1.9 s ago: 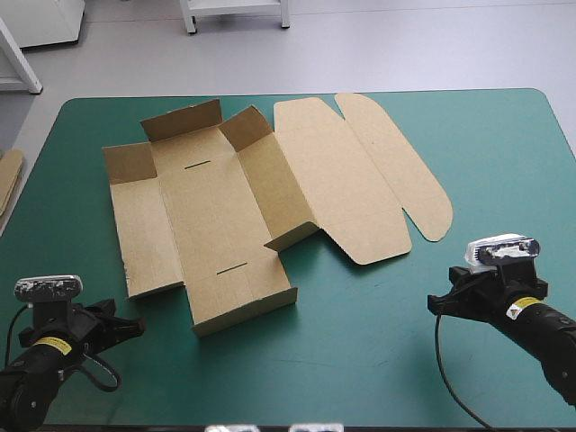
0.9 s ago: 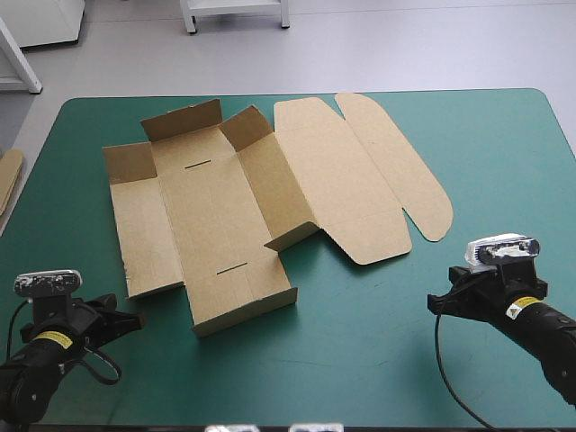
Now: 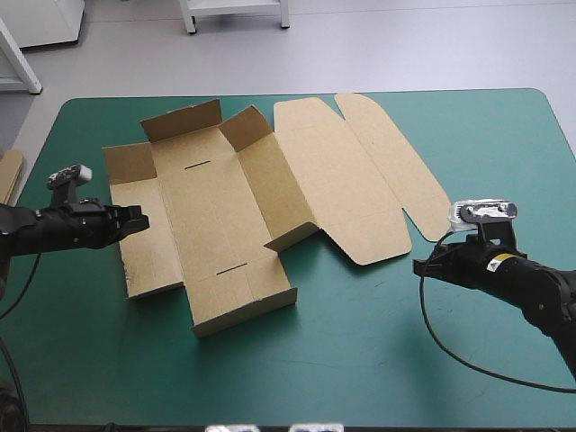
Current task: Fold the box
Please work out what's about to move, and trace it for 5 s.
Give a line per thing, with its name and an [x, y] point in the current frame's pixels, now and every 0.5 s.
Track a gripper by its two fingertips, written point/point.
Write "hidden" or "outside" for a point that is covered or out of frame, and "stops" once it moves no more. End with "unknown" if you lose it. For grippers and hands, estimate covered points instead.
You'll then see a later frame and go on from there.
brown cardboard box: [267, 201] [267, 201] [267, 201] [267, 201] [268, 201] [274, 204] [288, 213] [302, 221] [307, 235] [304, 257] [301, 279]
left gripper: [147, 219]/[148, 225] [124, 225]/[123, 232] [127, 233]/[120, 246] [137, 235]/[126, 252] [152, 232]/[145, 243] [160, 227]/[157, 231] [167, 216]/[164, 219] [174, 204]/[170, 206] [187, 195]/[183, 196] [206, 190]/[203, 189] [225, 185]/[222, 182]
right gripper: [414, 270]/[415, 263] [410, 273]/[411, 266] [409, 276]/[410, 269] [408, 277]/[409, 270] [408, 276]/[409, 269] [407, 277]/[408, 270] [407, 278]/[408, 271] [406, 279]/[407, 272] [405, 278]/[406, 271] [402, 274]/[403, 266] [400, 269]/[401, 262]

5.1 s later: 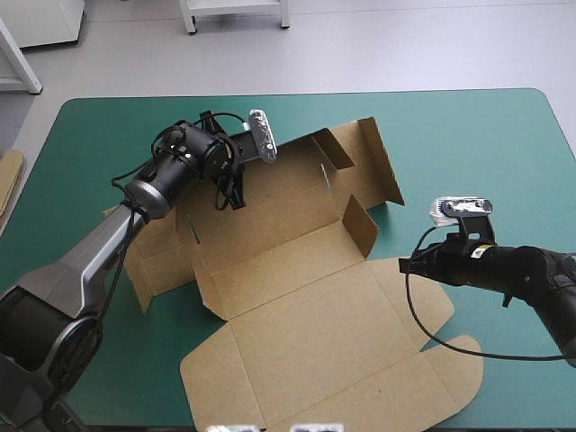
brown cardboard box: [301, 284] [287, 278] [278, 272] [281, 273] [285, 278] [288, 281] stops
left gripper: [230, 184]/[228, 180] [223, 182]/[221, 178] [219, 177]/[216, 174] [226, 178]/[224, 175] [238, 183]/[236, 178] stops
right gripper: [400, 268]/[400, 261] [400, 264]/[401, 257] [400, 261]/[401, 253] [400, 261]/[401, 254] [399, 263]/[400, 256] [396, 245]/[397, 238] [381, 176]/[382, 170] [364, 130]/[365, 123] [355, 112]/[356, 105] [354, 114]/[355, 107] [358, 127]/[360, 121]

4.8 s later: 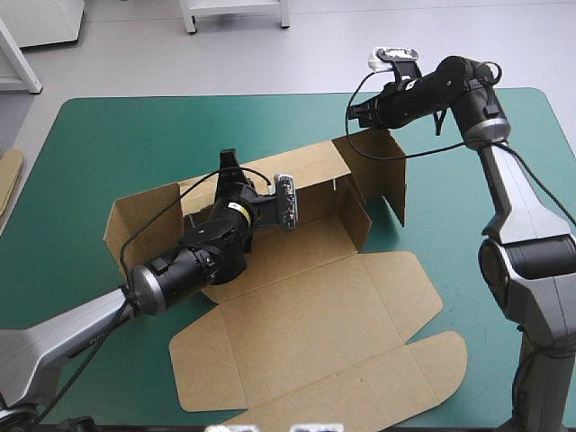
right gripper: [356, 121]/[357, 115] [363, 140]/[365, 135] [364, 162]/[366, 157] [361, 202]/[362, 191] [360, 216]/[358, 189] [349, 199]/[357, 187] [337, 202]/[353, 189] [330, 206]/[347, 192] [328, 205]/[346, 193] [325, 202]/[347, 192] [325, 201]/[344, 194]

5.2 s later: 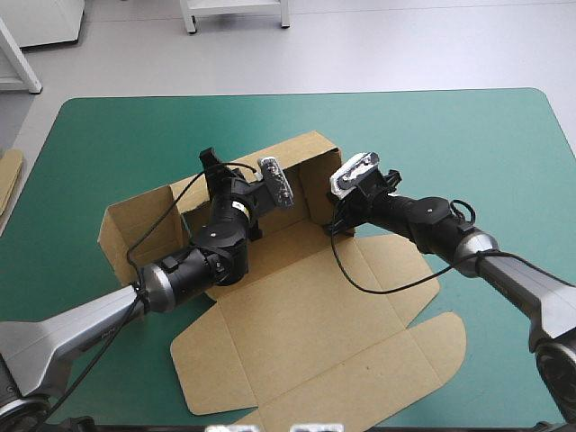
brown cardboard box: [279, 279] [280, 280] [281, 281] [280, 282] [278, 283] [279, 287] [290, 295] [300, 297] [308, 299] [318, 301] [317, 297]
left gripper: [232, 184]/[230, 179] [238, 195]/[227, 177] [244, 206]/[223, 175] [247, 213]/[221, 179] [248, 218]/[221, 186] [242, 219]/[221, 200] [204, 195]/[202, 201] [159, 165]/[158, 172] [135, 153]/[135, 161] stops
right gripper: [327, 200]/[342, 194] [329, 202]/[341, 197] [330, 204]/[340, 200] [332, 206]/[340, 202] [332, 207]/[340, 203] [336, 209]/[344, 206] [355, 210]/[362, 207] [370, 206]/[378, 203] [369, 204]/[377, 201] [360, 200]/[367, 197] [359, 188]/[370, 185]

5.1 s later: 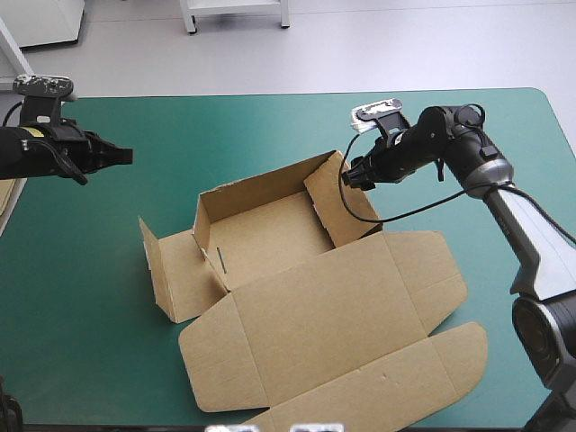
brown cardboard box: [317, 296] [317, 296] [317, 296] [317, 296] [337, 290] [368, 247] [357, 219] [347, 210] [352, 210] [359, 213] [356, 222]
left gripper: [131, 153]/[131, 160] [132, 153]/[132, 160] [133, 155]/[133, 162] [135, 157]/[135, 164] [137, 158]/[137, 165] [142, 154]/[142, 161] [173, 143]/[173, 149] [200, 134]/[200, 139] [220, 126]/[220, 131] [242, 117]/[242, 122] [248, 115]/[248, 121]
right gripper: [359, 186]/[371, 184] [358, 204]/[378, 201] [350, 215]/[374, 209] [354, 212]/[369, 207] [375, 200]/[385, 196] [437, 159]/[446, 156] [453, 130]/[462, 128] [448, 124]/[458, 122] [450, 125]/[459, 123] [452, 127]/[461, 125] [438, 133]/[448, 130]

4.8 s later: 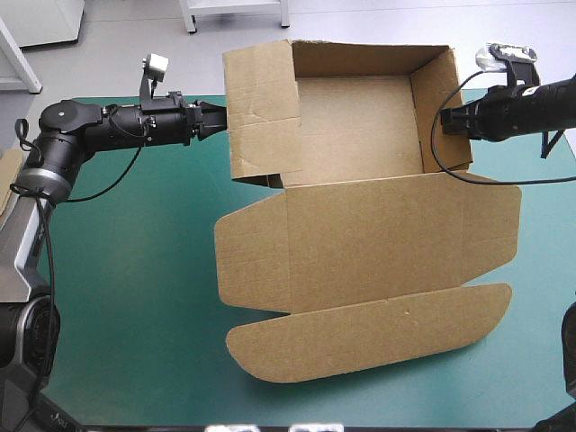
brown cardboard box: [363, 213] [348, 230] [349, 230] [343, 231] [338, 232] [329, 235] [323, 236] [316, 252] [305, 272] [300, 283] [302, 289]
left gripper: [246, 114]/[246, 120] [250, 117]/[250, 122] [252, 130]/[252, 136] [259, 132]/[252, 142] [264, 136]/[250, 148] [257, 143]/[239, 157] [243, 150]/[228, 159] [229, 164]/[220, 166] [225, 175]/[217, 176] [227, 182]/[219, 183] [232, 190]/[224, 191]
right gripper: [451, 127]/[461, 125] [425, 139]/[434, 136] [423, 139]/[433, 136] [415, 142]/[424, 139] [407, 145]/[416, 143] [396, 149]/[405, 146] [388, 151]/[397, 148] [379, 163]/[388, 161] [368, 183]/[377, 181] [365, 195]/[374, 193] [364, 200]/[373, 198]

